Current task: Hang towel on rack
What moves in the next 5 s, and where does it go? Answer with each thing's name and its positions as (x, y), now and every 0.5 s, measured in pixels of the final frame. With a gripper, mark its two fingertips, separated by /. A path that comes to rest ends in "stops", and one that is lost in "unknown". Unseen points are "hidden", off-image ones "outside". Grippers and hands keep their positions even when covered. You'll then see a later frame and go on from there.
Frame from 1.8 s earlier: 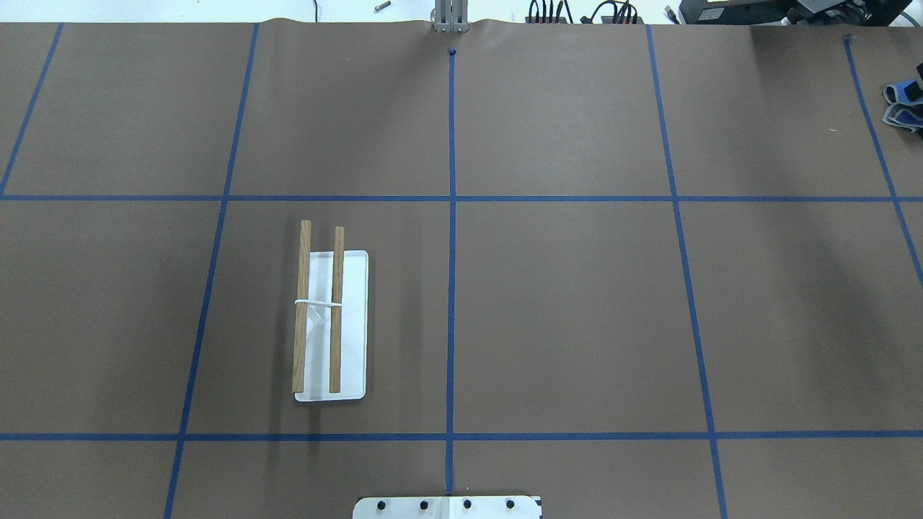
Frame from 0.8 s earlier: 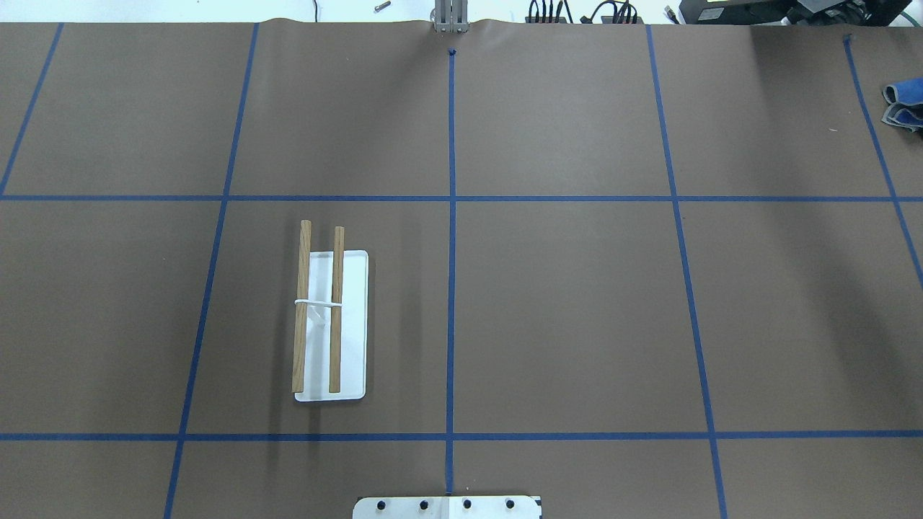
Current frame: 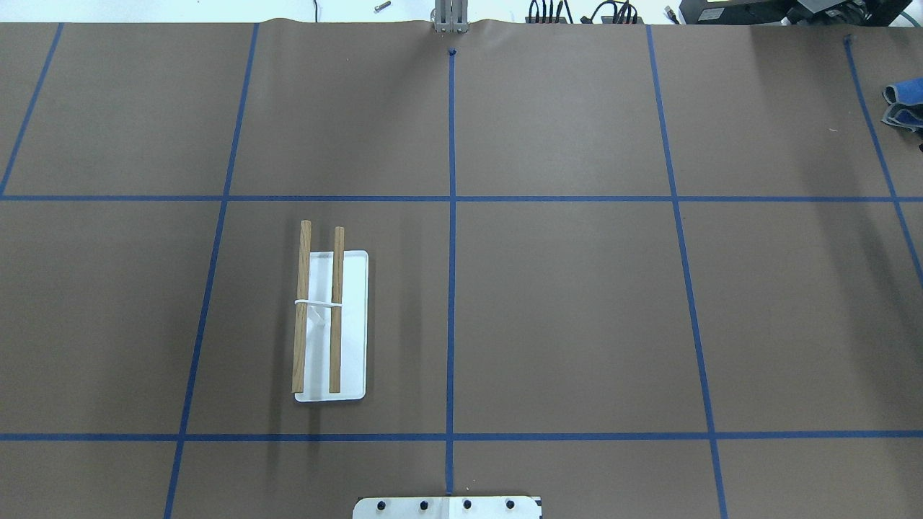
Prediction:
robot's right gripper: (903, 154)/outside (920, 134)/outside (921, 125)/outside (912, 146)/(922, 120) (916, 123)/(916, 122) (914, 112)/(920, 98) (905, 134)/(922, 92) (898, 141)/(911, 107) (902, 129)/(904, 125) (901, 123)/(901, 122) (892, 110)/(893, 109)

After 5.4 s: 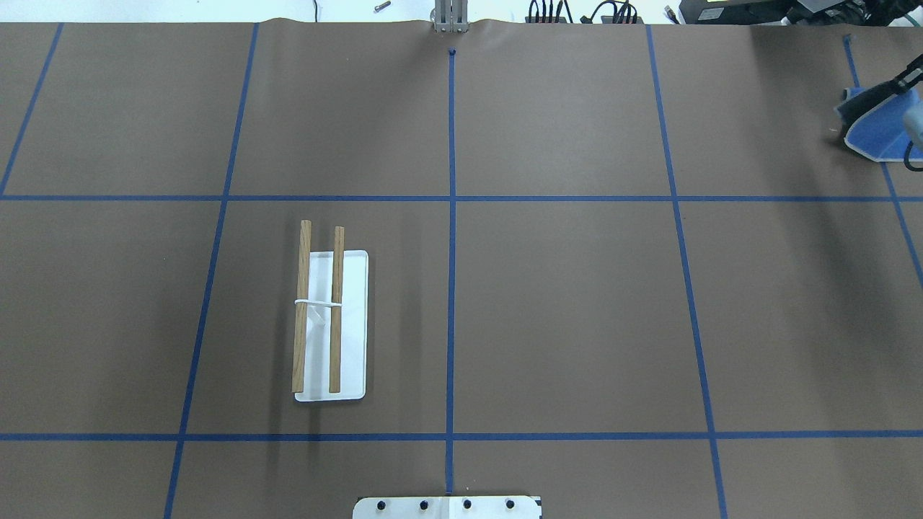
blue towel: (881, 123) (769, 143) (682, 160) (599, 167) (550, 165) (506, 173) (478, 192) (468, 200) stops
robot's left gripper: outside outside (32, 91)/(86, 69) (217, 124)/(262, 71) (335, 176)/(372, 111) (369, 167)/(394, 96) (407, 163)/(425, 90) (426, 174)/(443, 101) (428, 177)/(444, 104) (434, 189)/(450, 122) (446, 170)/(450, 150)
robot's right gripper: (868, 88)/(869, 87) (795, 87)/(796, 87) (701, 113)/(703, 113) (614, 114)/(616, 114) (540, 104)/(541, 103) (497, 112)/(499, 111) (474, 139)/(475, 139) (465, 142)/(467, 141) (458, 143)/(460, 142) stops

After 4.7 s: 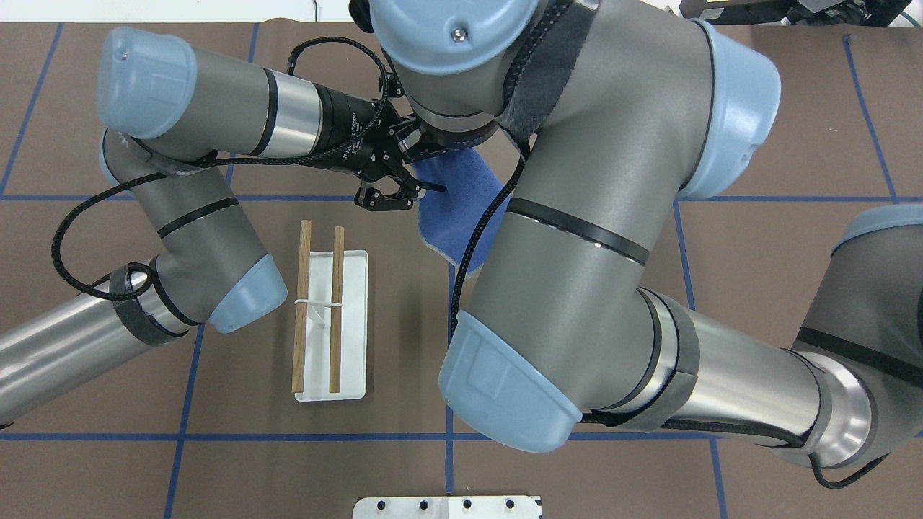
blue towel: (466, 200) (472, 198) (470, 202) (440, 236) (394, 251) (346, 266) (316, 274) (305, 274) (323, 277) (332, 278) (332, 278)
robot's left gripper: (438, 184)/(451, 132) (448, 161)/(448, 159) (447, 161)/(448, 159) (423, 189)/(424, 188) (353, 260)/(354, 260) (293, 251)/(294, 251) (260, 250)/(261, 250) (242, 258)/(261, 243) (205, 263)/(241, 232) (160, 209)/(192, 171) (54, 122)/(83, 84)
robot's right gripper: (457, 140)/(458, 140) (457, 142)/(458, 141) (455, 156)/(488, 138) (523, 195)/(597, 158) (603, 188)/(679, 157) (646, 172)/(724, 146) (684, 164)/(763, 143) (694, 159)/(773, 139) (700, 154)/(780, 134) (732, 145)/(813, 128) (794, 119)/(871, 112)

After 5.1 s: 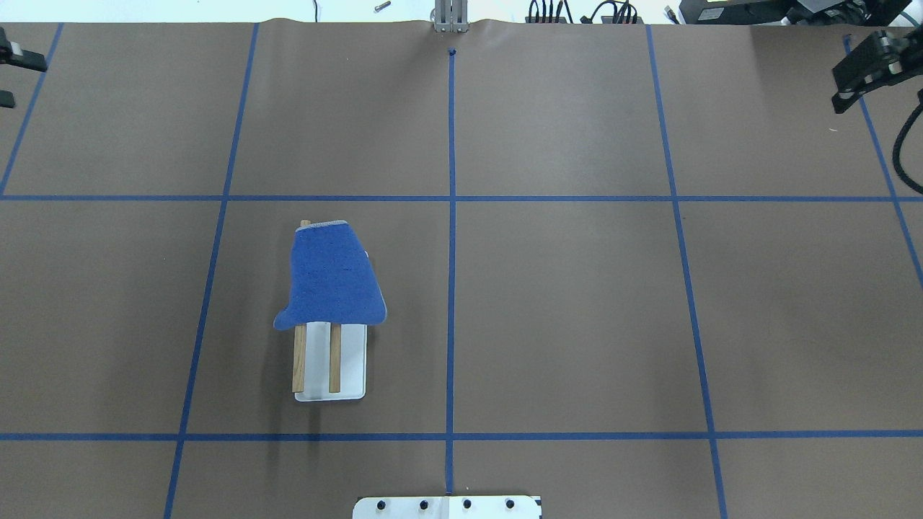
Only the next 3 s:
robot's left gripper: (17, 102)/(47, 68) outside outside outside outside outside outside
robot's right gripper: (821, 113)/(896, 109) (891, 112)/outside (909, 123)/outside (913, 128)/outside (911, 129)/outside (895, 129)/outside (888, 134)/outside

